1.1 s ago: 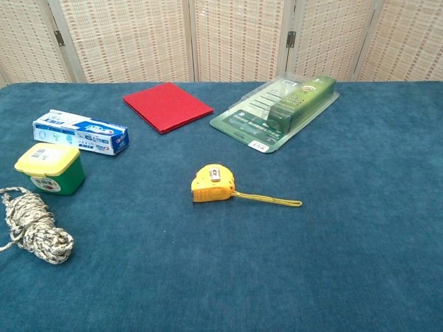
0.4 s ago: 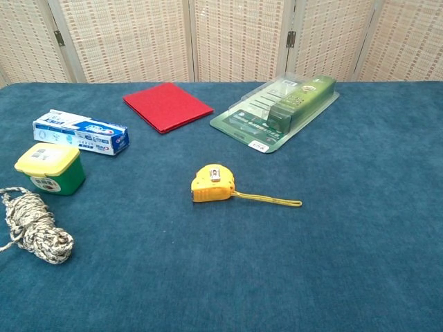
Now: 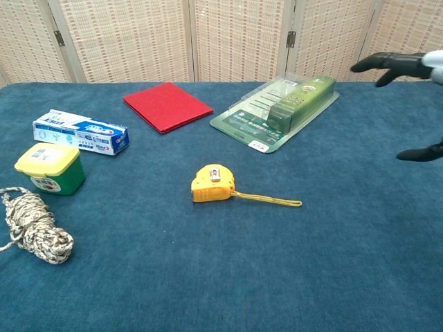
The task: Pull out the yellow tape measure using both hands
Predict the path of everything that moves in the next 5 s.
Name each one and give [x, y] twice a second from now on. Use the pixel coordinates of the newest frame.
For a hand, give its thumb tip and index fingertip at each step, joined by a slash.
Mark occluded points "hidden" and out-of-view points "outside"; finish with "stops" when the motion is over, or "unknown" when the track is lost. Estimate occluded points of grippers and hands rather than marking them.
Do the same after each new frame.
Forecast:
yellow tape measure: [215, 185] [215, 185] [215, 185] [215, 185] [214, 182] [221, 172] [246, 138] [255, 117] [236, 112] [211, 120] [204, 118]
left robot hand: outside outside outside outside outside outside outside [156, 83]/[163, 26] [191, 94]/[192, 47] [183, 100]/[178, 58] [178, 108]/[172, 70]
right robot hand: [399, 156]/[352, 69] [272, 172]/[232, 113] [233, 185]/[204, 140] [221, 195]/[197, 160] [218, 197]/[199, 167] [225, 187]/[208, 156] [249, 154]/[234, 122] [258, 131]/[246, 100] [237, 126]/[229, 95] [213, 133]/[206, 103] [205, 131]/[197, 102]

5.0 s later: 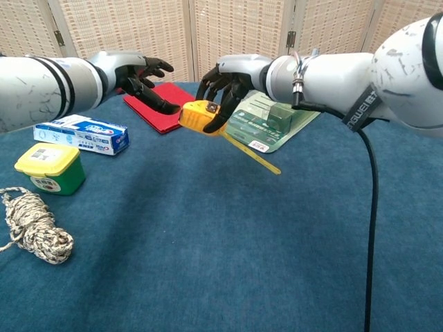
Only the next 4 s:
yellow tape measure: [204, 118] [198, 119] [195, 120] [195, 121] [200, 120] [203, 119] [207, 117] [212, 114] [242, 107]
left robot hand: [178, 108]/[172, 70] [178, 115]/[172, 77] [178, 119]/[171, 82] [179, 121]/[170, 84] [167, 116]/[162, 84] [161, 110]/[163, 94] [158, 106]/[164, 98] [156, 104]/[159, 94] [133, 83]/[137, 72]
right robot hand: [205, 131]/[197, 102] [201, 131]/[191, 103] [198, 132]/[188, 104] [198, 133]/[188, 105] [203, 133]/[193, 105] [207, 132]/[198, 104] [212, 130]/[203, 102] [219, 128]/[209, 100] [257, 122]/[245, 95]

